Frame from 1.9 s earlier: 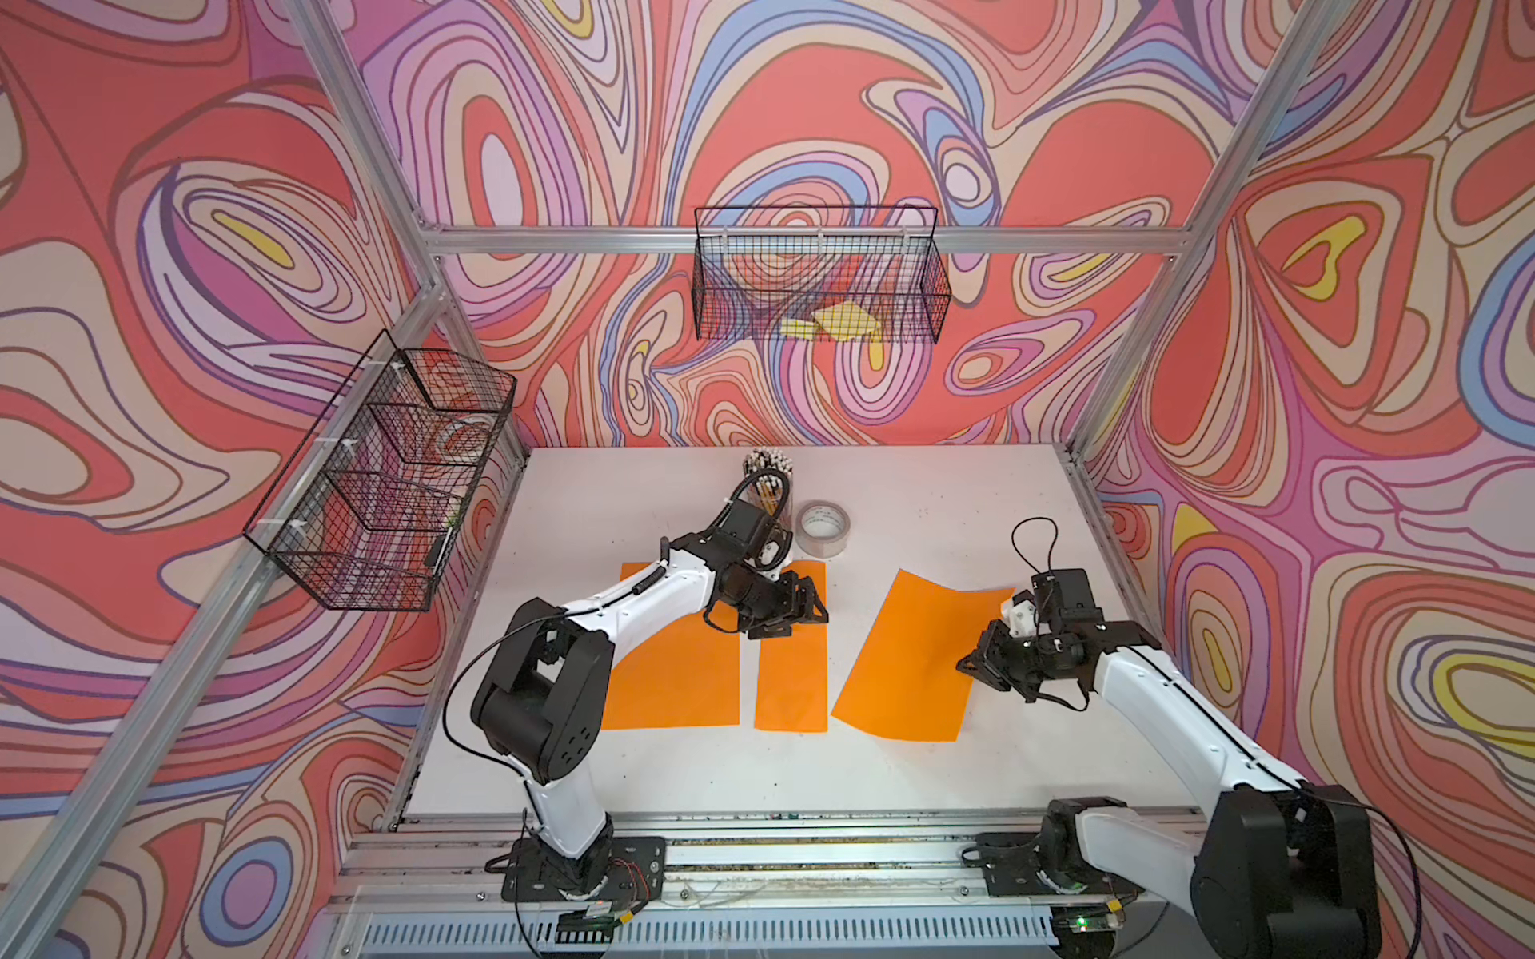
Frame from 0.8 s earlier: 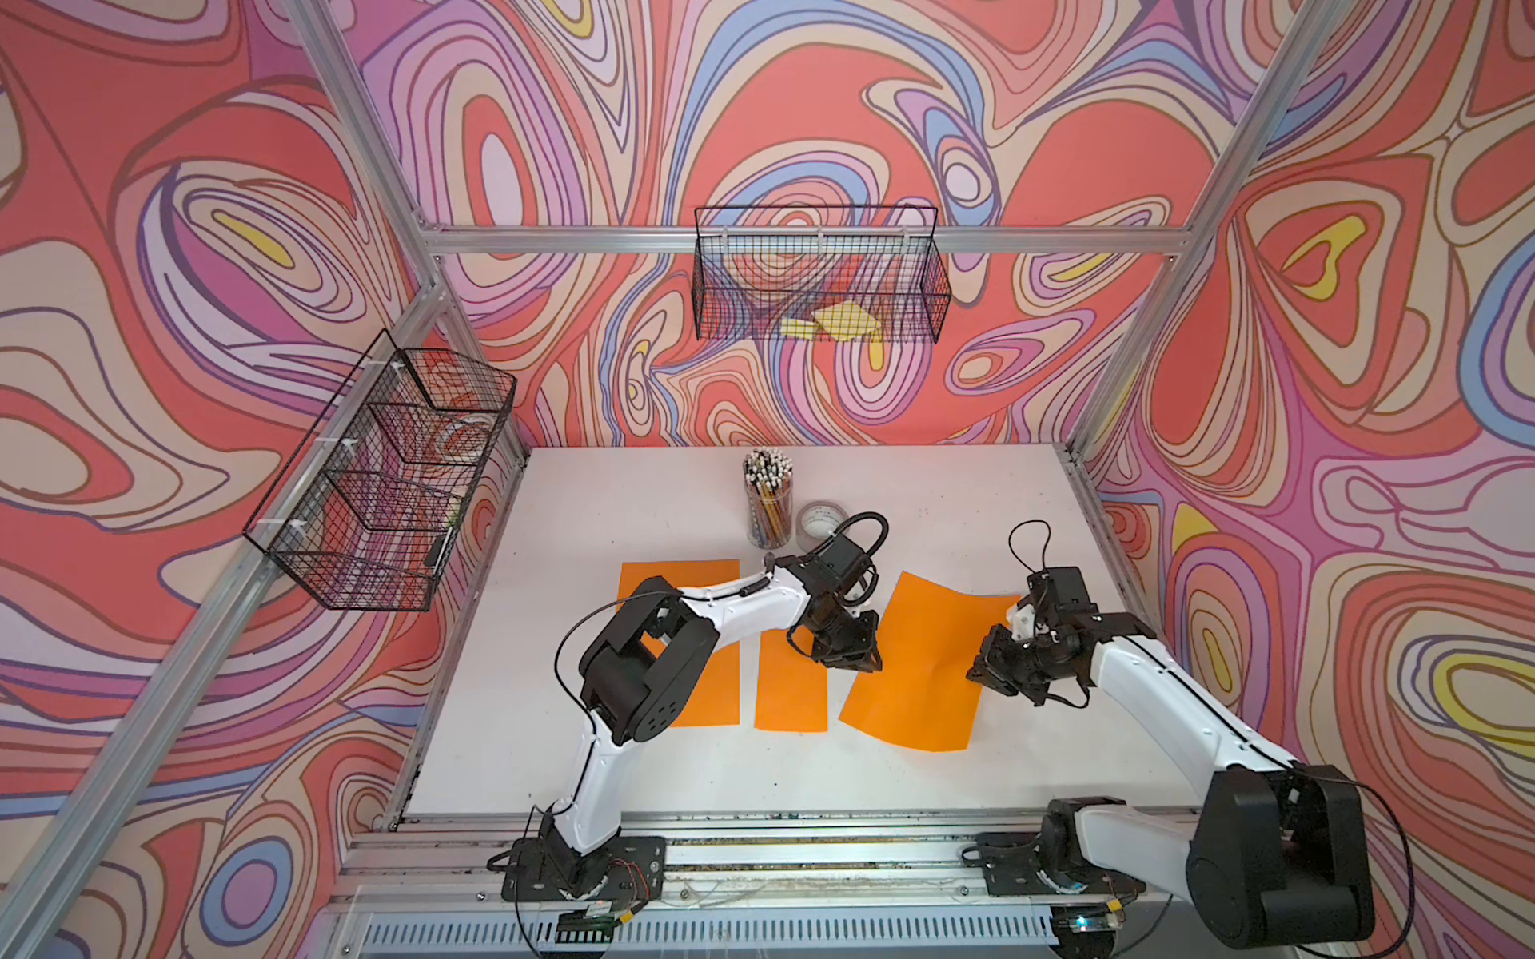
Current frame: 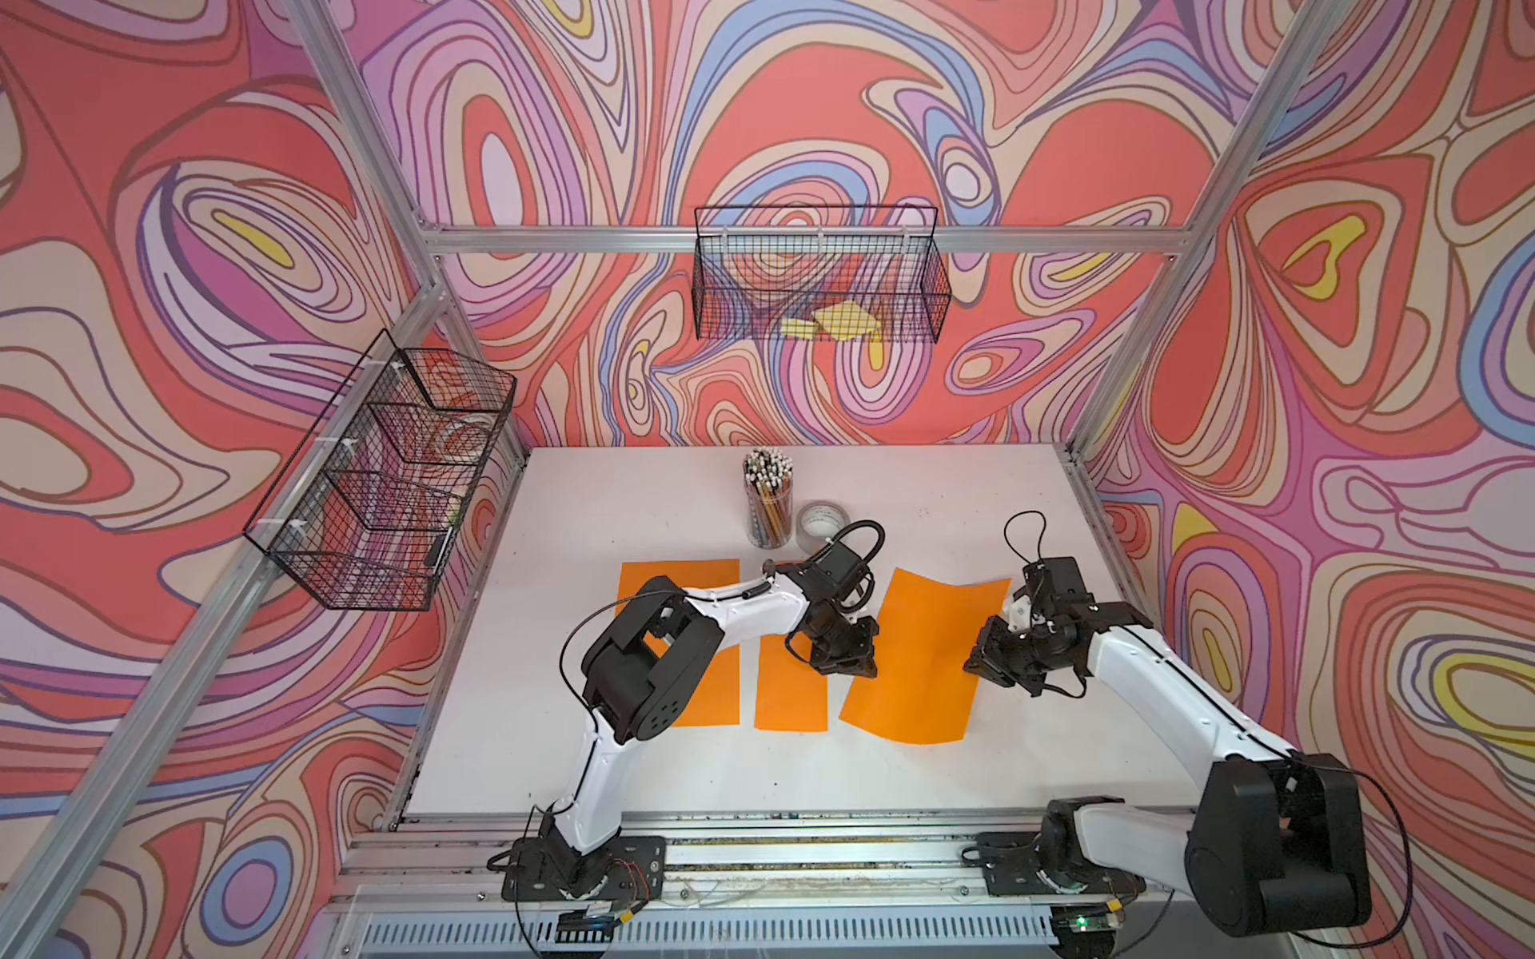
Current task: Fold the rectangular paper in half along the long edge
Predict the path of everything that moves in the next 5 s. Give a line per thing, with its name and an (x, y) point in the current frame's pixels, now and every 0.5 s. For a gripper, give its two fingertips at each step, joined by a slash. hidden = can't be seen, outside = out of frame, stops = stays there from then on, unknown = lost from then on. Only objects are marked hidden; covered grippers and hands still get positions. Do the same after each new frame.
orange paper sheet: (926, 657) (915, 651) (912, 639) (911, 638) (903, 638) (893, 635) (887, 631) stops
robot's right gripper: (967, 668)/(968, 668) (957, 656)/(958, 657) (951, 641)/(952, 642) (954, 643)/(954, 644) (945, 631)/(946, 631) (915, 621)/(915, 622) (885, 622)/(886, 622) (880, 624)/(880, 624) (873, 632)/(874, 632) stops

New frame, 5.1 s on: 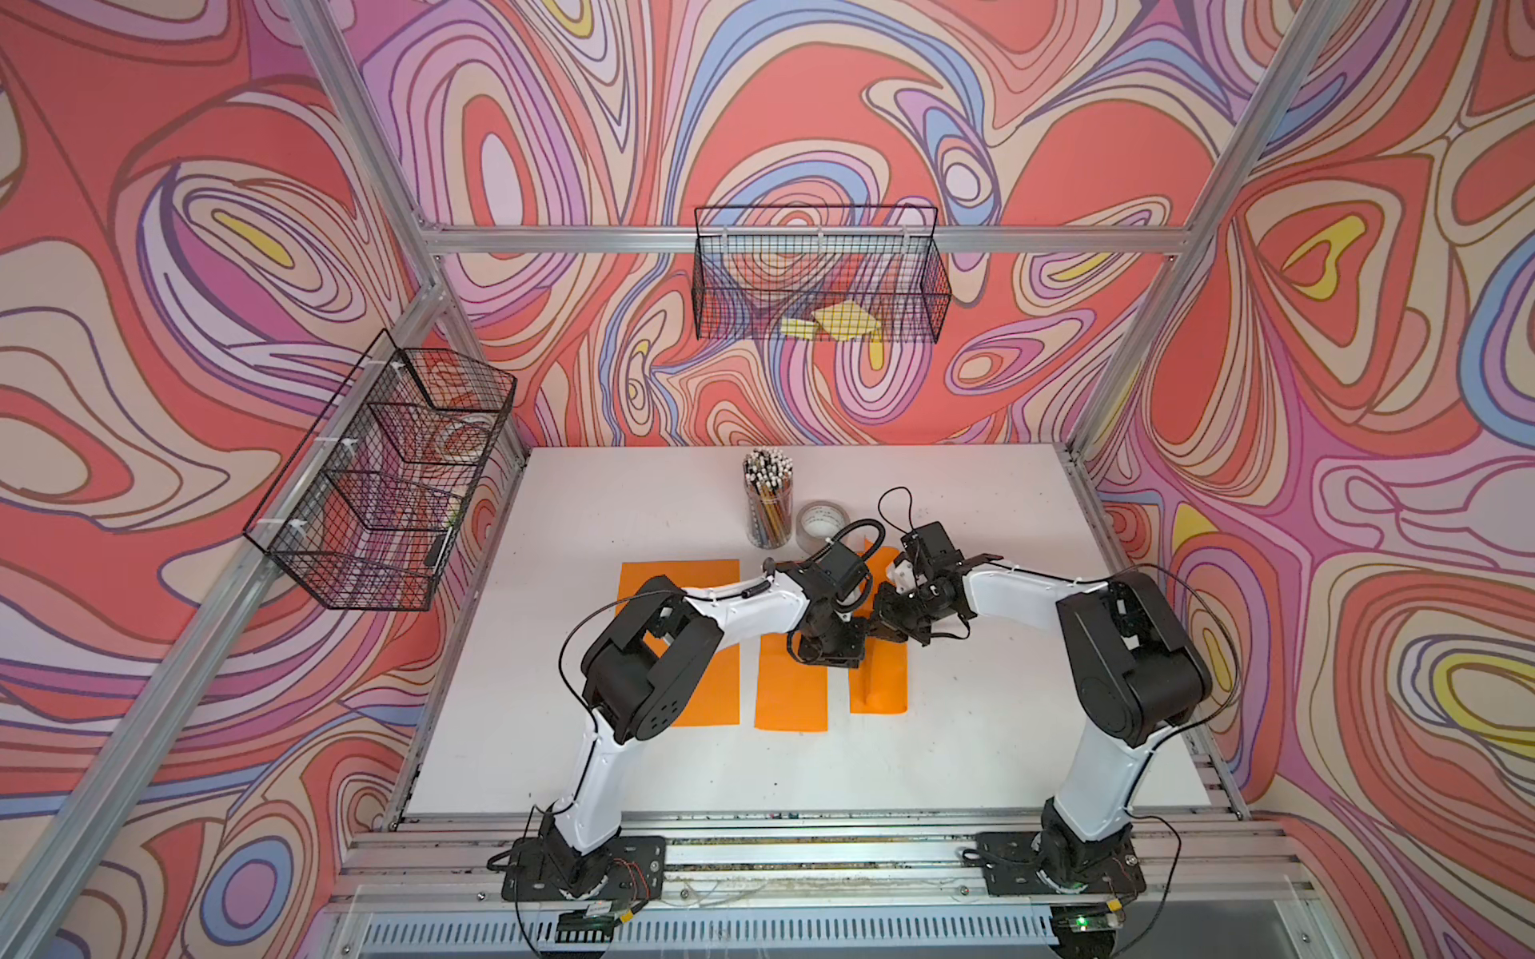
robot's left gripper: (857, 666)/(857, 666) (846, 669)/(846, 669) (824, 660)/(824, 660) (832, 651)/(832, 651) (840, 651)/(840, 651) (843, 654)/(843, 654) stops
robot's right gripper: (863, 632)/(864, 633) (851, 628)/(864, 636) (845, 625)/(862, 635) (847, 626)/(861, 635) (858, 636)/(860, 637) (860, 642)/(861, 642) (857, 644)/(858, 645) (857, 636)/(858, 637) (908, 612)/(924, 625) (889, 629)/(904, 644) (885, 636)/(892, 645)

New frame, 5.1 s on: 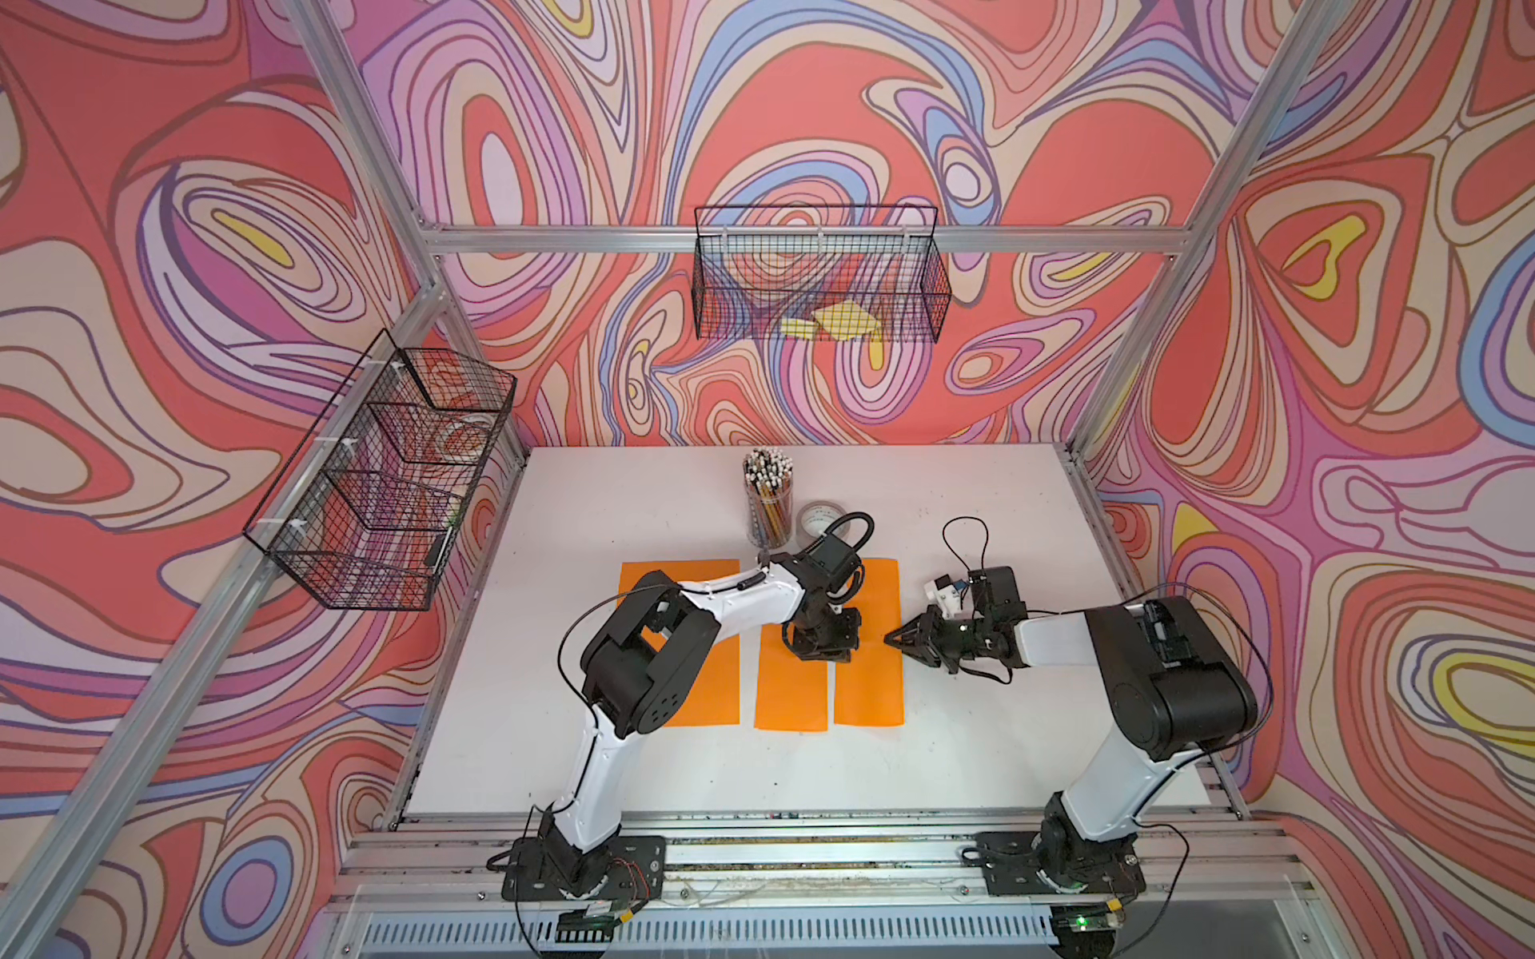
robot's left gripper: (850, 661)/(850, 661) (850, 661)/(850, 661) (849, 661)/(849, 661) (848, 661)/(848, 661) (845, 663)/(845, 663) (842, 665)/(842, 665) (839, 667)/(839, 667) (838, 667)/(838, 667) (838, 667)/(838, 667) (837, 667)/(837, 667) (809, 632)/(851, 623)
robot's right gripper: (886, 641)/(889, 644) (883, 626)/(890, 633) (880, 615)/(886, 621) (880, 604)/(881, 605) (881, 617)/(890, 627) (881, 654)/(887, 661) (883, 658)/(894, 671) (881, 683)/(890, 693) (886, 689)/(897, 700) (877, 681)/(879, 684) (890, 658)/(891, 659)

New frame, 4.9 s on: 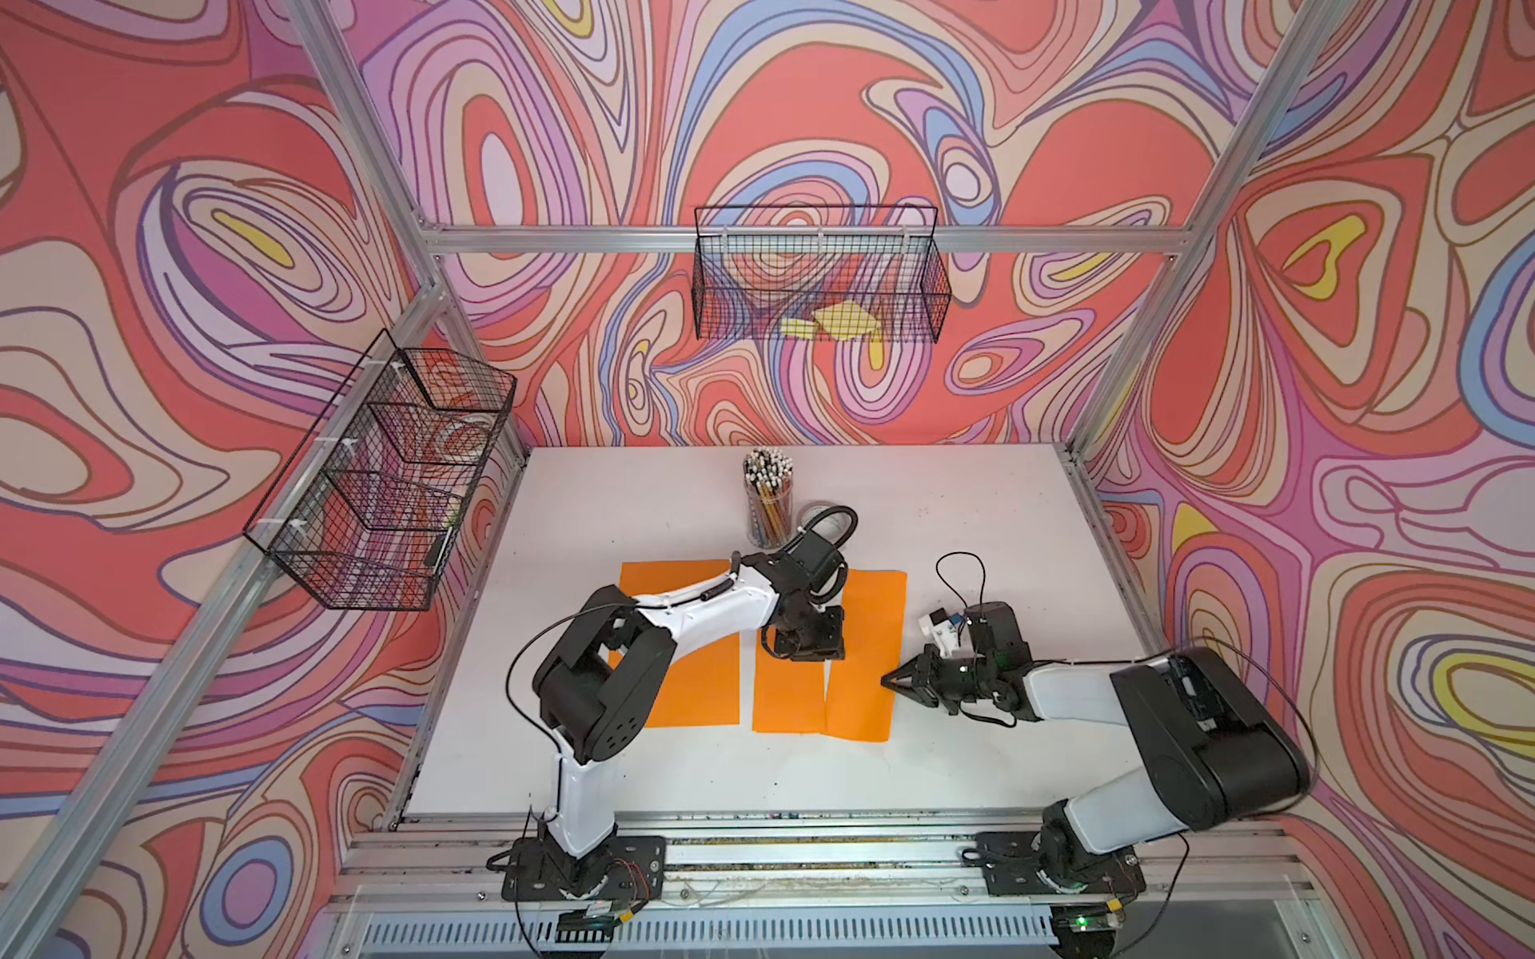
orange paper sheet: (866, 655) (880, 638) (885, 621) (881, 634) (882, 625) (879, 618) (869, 627) (855, 636) (843, 643) (833, 643) (822, 643)
robot's left gripper: (826, 657)/(844, 655) (804, 610)/(830, 587) (845, 629)/(852, 592) (880, 615)/(882, 598) (870, 589)/(870, 581) (860, 587)/(860, 577) (860, 590)/(860, 583) (859, 598)/(859, 598) (841, 640)/(841, 640) (822, 639)/(822, 639) (821, 643)/(821, 643)
robot's right gripper: (883, 682)/(884, 682) (904, 611)/(905, 611) (901, 607)/(901, 607) (898, 615)/(898, 615) (903, 628)/(903, 628) (903, 632)/(903, 632) (899, 628)/(899, 629) (895, 626)/(901, 630) (886, 613)/(891, 618) (876, 615)/(867, 628) (877, 612)/(857, 613)

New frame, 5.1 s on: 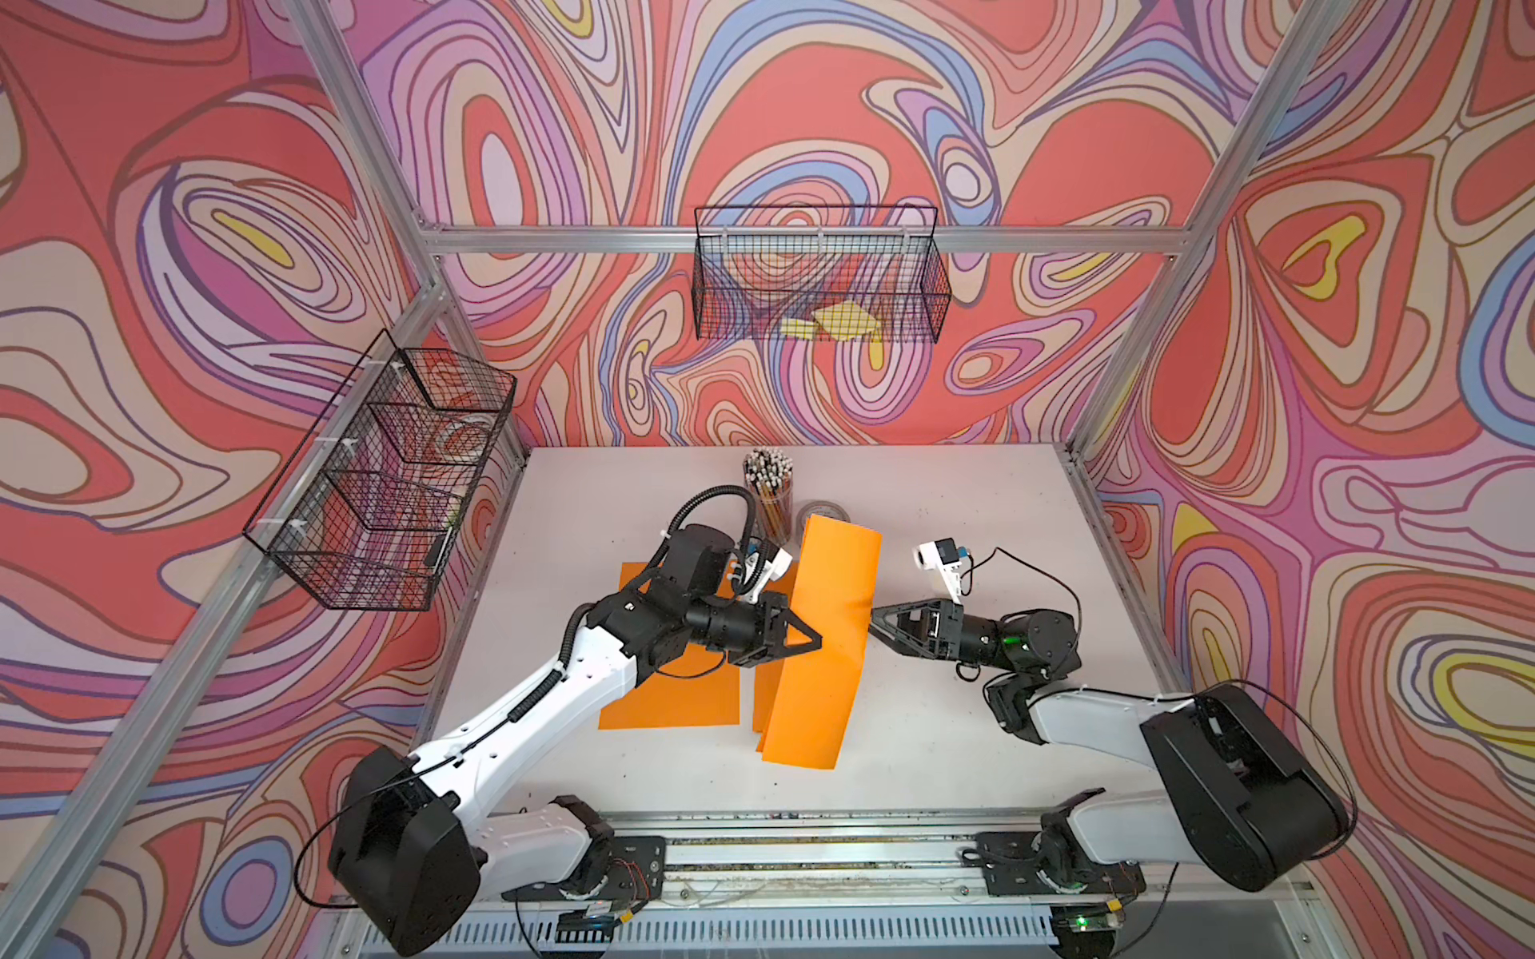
orange paper sheet: (820, 643) (823, 641) (822, 650) (818, 657) (815, 662) (803, 662) (823, 644) (834, 646) (835, 647) (835, 647) (870, 660)
robot's left gripper: (820, 644)/(820, 644) (819, 646)/(819, 646) (817, 652)/(817, 652) (811, 660)/(811, 660) (808, 665)/(808, 665) (811, 639)/(811, 639) (834, 623)/(834, 623) (773, 626)/(823, 611) (613, 593)/(675, 570) (602, 666)/(655, 630) (607, 666)/(660, 631)
robot's right gripper: (873, 615)/(855, 618) (864, 609)/(853, 610) (855, 598)/(847, 599) (845, 583)/(843, 583) (853, 578)/(853, 578) (953, 510)/(962, 520) (948, 537)/(960, 548) (942, 543)/(955, 555) (792, 603)/(823, 596) (711, 636)/(748, 629) (751, 622)/(786, 622)

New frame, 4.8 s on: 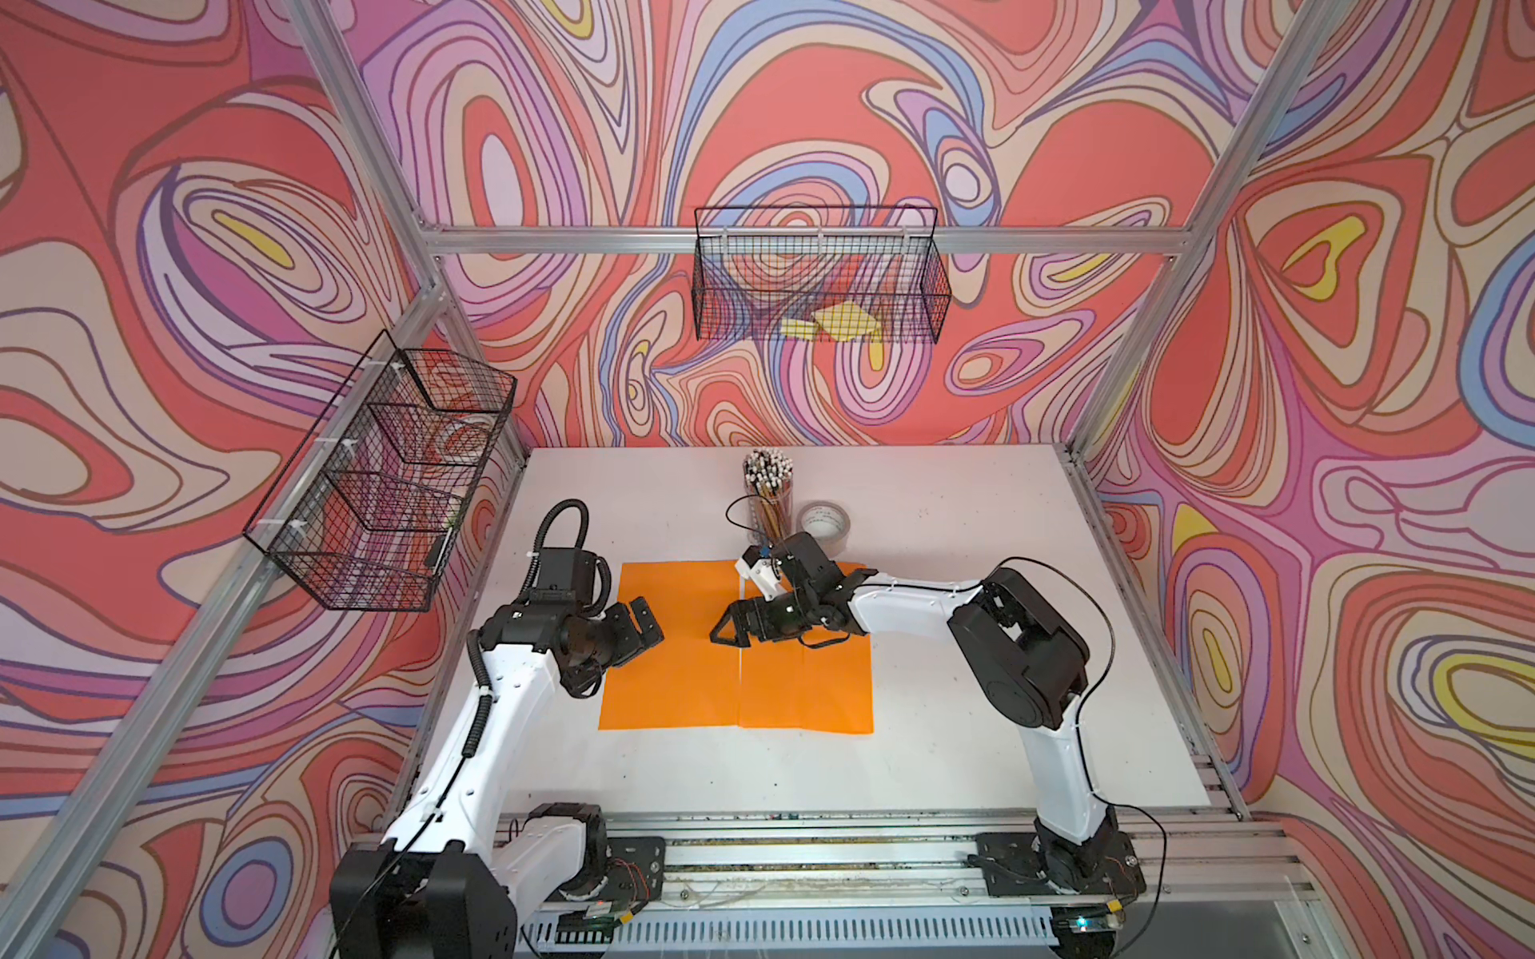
orange paper sheet: (835, 647) (923, 678) stops
narrow orange paper strip: (777, 647) (851, 650) stops
robot's left gripper: (606, 666)/(658, 631) (614, 663)/(661, 630) (644, 659)/(644, 658) (656, 671)/(656, 671) (668, 659)/(668, 659) (681, 653)/(681, 653) stops
robot's right gripper: (714, 635)/(751, 630) (790, 624)/(828, 626) (735, 612)/(770, 609) (724, 639)/(760, 637) (715, 636)/(749, 634) (710, 637)/(743, 634) (707, 645)/(732, 653) (710, 656)/(729, 673) (691, 666)/(713, 677) (718, 603)/(739, 615) (728, 620)/(747, 628)

